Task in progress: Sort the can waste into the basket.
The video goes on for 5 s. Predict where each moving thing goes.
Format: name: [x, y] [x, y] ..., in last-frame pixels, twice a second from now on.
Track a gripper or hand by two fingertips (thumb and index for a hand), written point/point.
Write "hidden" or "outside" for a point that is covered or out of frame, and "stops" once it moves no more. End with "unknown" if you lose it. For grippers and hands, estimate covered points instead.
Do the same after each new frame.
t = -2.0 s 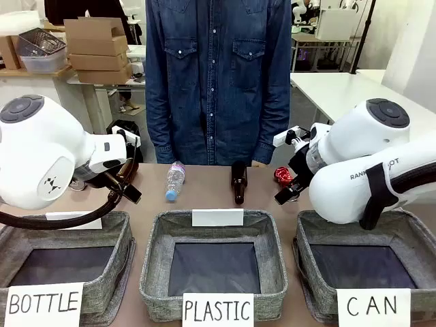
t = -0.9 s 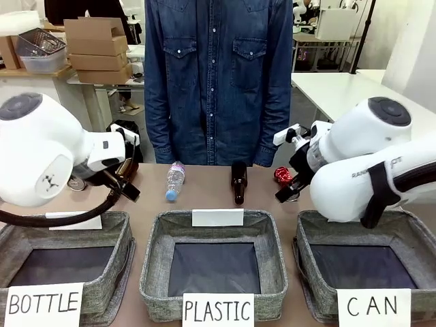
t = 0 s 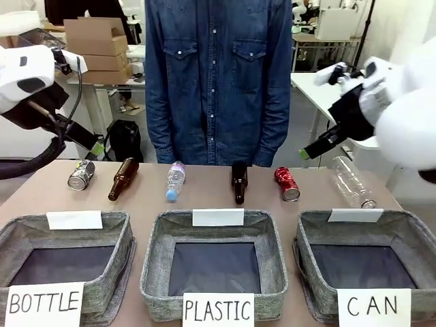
black Pepsi can: [81, 175] [81, 175] [81, 175] [81, 175] [81, 175] [81, 175] [81, 175] [81, 175] [81, 175] [77, 174] [59, 166]
small plastic bottle with blue cap: [175, 181] [175, 181] [175, 181] [175, 181] [175, 181] [175, 181] [190, 126] [206, 69] [209, 78] [210, 145] [203, 203]
hand on the left: outside outside outside [180, 164]/[174, 170] [187, 162]/[181, 171] [186, 176]/[179, 180] [189, 121]/[200, 131] [192, 63]/[223, 78] [194, 70]/[226, 86] [201, 121]/[218, 157] [201, 163]/[200, 191]
robot's left gripper: [98, 151]/[72, 136] [41, 134]/[32, 152] [24, 117]/[26, 153] [21, 112]/[24, 149] [24, 119]/[22, 154] [49, 145]/[24, 164] [62, 148]/[35, 162] [89, 155]/[64, 161] [94, 171]/[75, 172] [90, 173]/[85, 173] [92, 172]/[78, 171]
robot's right gripper: [325, 138]/[302, 154] [359, 149]/[359, 138] [383, 135]/[396, 102] [386, 137]/[400, 104] stops

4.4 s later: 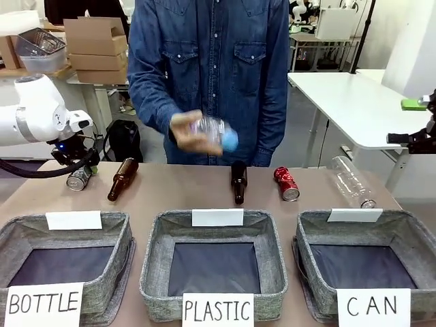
black Pepsi can: [81, 175] [63, 167] [44, 160] [41, 161] [49, 167] [107, 175] [240, 185] [373, 194] [346, 225] [333, 245] [340, 249]
small plastic bottle with blue cap: [212, 134] [205, 191] [198, 249] [195, 272] stops
large clear plastic bottle: [352, 183] [352, 183] [352, 183] [352, 183] [352, 183] [352, 183] [352, 183] [352, 183] [352, 183] [346, 176] [333, 160]
hand on the left: [201, 113]/[221, 151] [201, 155]/[204, 184] [200, 196]/[186, 218] [193, 200]/[176, 216] [180, 180]/[171, 191] [173, 168]/[168, 176] outside outside outside outside outside
hand on the right: outside outside [267, 169]/[270, 176] outside outside outside outside outside outside [319, 142]/[324, 152] [313, 140]/[328, 148]
robot's left gripper: [91, 174]/[85, 173] [93, 174]/[79, 173] [78, 147]/[64, 149] [36, 194]/[36, 185] [47, 182]/[44, 177] [180, 128]/[176, 118] [377, 132]/[373, 115] [412, 211]/[413, 192] [412, 205]/[414, 182] [409, 206]/[412, 175] [325, 159]/[333, 135]
robot's right gripper: [387, 139]/[401, 106] [387, 139]/[401, 106] [387, 139]/[401, 106] [388, 138]/[401, 106] [387, 139]/[400, 106] [404, 152]/[414, 119] outside outside stops

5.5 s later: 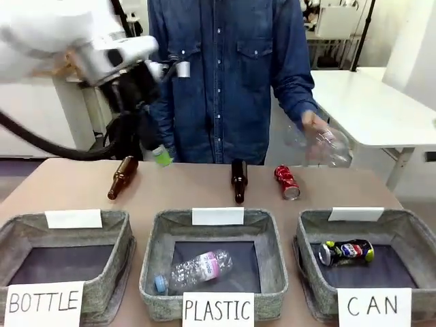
small plastic bottle with blue cap: [194, 272] [194, 272] [194, 272] [194, 272] [189, 263] [187, 255] stops
large clear plastic bottle: [320, 144] [272, 92] [238, 84] [218, 214] [211, 269] [214, 268] stops
hand on the right: [307, 139]/[331, 143] [279, 92]/[266, 105] [258, 84]/[225, 103] [231, 192]/[225, 210] [218, 240]/[219, 262] [223, 224]/[224, 249] [236, 196]/[239, 216] [250, 172]/[254, 181] [249, 168]/[253, 175] outside outside
robot's left gripper: [171, 165]/[172, 153] [90, 150]/[88, 164] [19, 132]/[40, 161] [36, 124]/[51, 153] stops
robot's right gripper: [427, 159]/outside [345, 151]/[353, 120] [355, 149]/[362, 118] [349, 151]/[356, 121] [349, 151]/[356, 120] [346, 161]/[338, 138] [389, 184]/[373, 164] [396, 183]/[378, 164] [324, 163]/[295, 156] [307, 174]/[280, 171] [298, 187]/[273, 185]

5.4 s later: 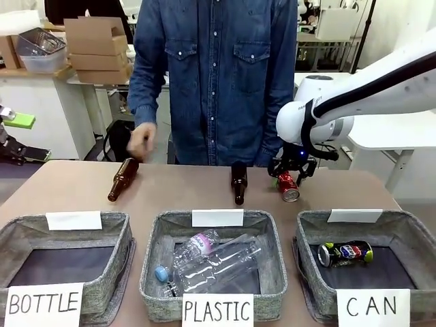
crushed red can: [287, 184] [289, 184] [314, 183] [345, 181] [363, 180] [363, 180] [357, 181] [358, 185] [373, 192] [372, 196] [369, 211]
brown glass bottle: [124, 178] [134, 177] [159, 134] [189, 80] [191, 69] [131, 154] [66, 246] [47, 265] [42, 267] stops
hand on the left: [150, 150]/[142, 159] [148, 169]/[131, 175] [163, 131]/[160, 136] [183, 80]/[199, 82] [182, 65]/[208, 73] [133, 141]/[143, 158] [86, 237]/[66, 253] [93, 238]/[63, 252] [137, 183]/[119, 190] [173, 154]/[174, 159] outside
robot's left gripper: [34, 125]/[49, 154] [34, 125]/[49, 154] [34, 125]/[49, 154] [33, 125]/[49, 154] [33, 125]/[49, 154] [33, 125]/[49, 154] [16, 130]/[30, 159] outside outside outside/[9, 181] [71, 173]/[76, 196]
robot's right gripper: [294, 186]/[278, 185] [288, 189]/[284, 188] [292, 189]/[281, 188] [331, 177]/[319, 177] [348, 178]/[337, 179] [348, 178]/[337, 179] [359, 185]/[349, 187] [356, 189]/[349, 192] [376, 199]/[374, 203] [372, 201]/[370, 205] [375, 197]/[371, 205]

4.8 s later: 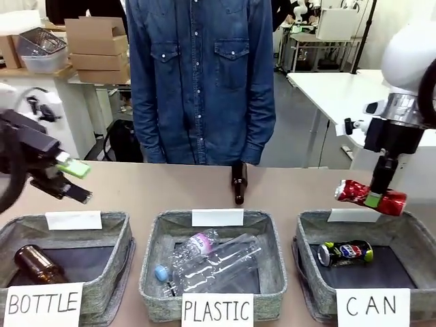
black Pepsi can: [346, 253] [344, 255] [342, 262] stops
crushed red can: [371, 198] [367, 232] [372, 247] stops
brown glass bottle: [239, 181] [239, 181] [239, 181] [239, 181] [233, 135] [223, 58] [223, 53] [216, 52] [194, 49] [121, 160] [83, 251]
hand on the left: outside outside outside outside outside outside [193, 142]/[191, 151] [214, 64]/[215, 81] [208, 46]/[199, 54] [137, 156]/[115, 168] [100, 246]/[78, 267]
hand on the right: outside outside [233, 147]/[236, 153] [229, 166]/[237, 171] [230, 132]/[227, 138] [235, 56]/[209, 62] [236, 52]/[209, 57] [229, 52]/[207, 61] [230, 102]/[215, 111] [246, 152]/[244, 159] [254, 164]/[258, 170]
robot's left gripper: [82, 175]/[86, 197] [49, 170]/[57, 194] [51, 171]/[58, 195] [51, 171]/[58, 195] [51, 171]/[58, 195] [51, 171]/[58, 195] [51, 171]/[58, 195] [51, 171]/[58, 195] [51, 171]/[58, 195] outside outside
robot's right gripper: [371, 202]/[370, 207] [373, 199]/[370, 206] [374, 194]/[370, 204] [364, 178]/[362, 162] [356, 166]/[348, 137] [359, 169]/[353, 142] stops

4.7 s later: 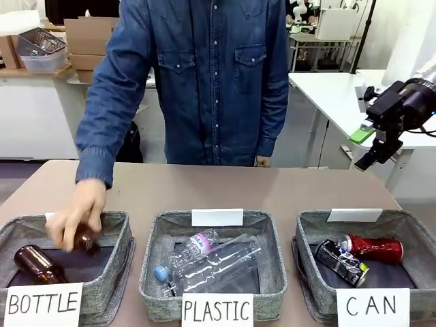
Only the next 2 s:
brown glass bottle: [82, 236] [83, 260] [77, 260] stops
hand on the left: [97, 230]/[68, 250] [103, 256]/[84, 278] [152, 172]/[149, 184] outside outside
hand on the right: [257, 164]/[260, 170] [252, 163]/[256, 170] [249, 167]/[253, 175] [246, 168]/[250, 176] [245, 168]/[249, 176]
robot's left gripper: outside outside outside [75, 146]/[71, 176] [49, 142]/[49, 172]

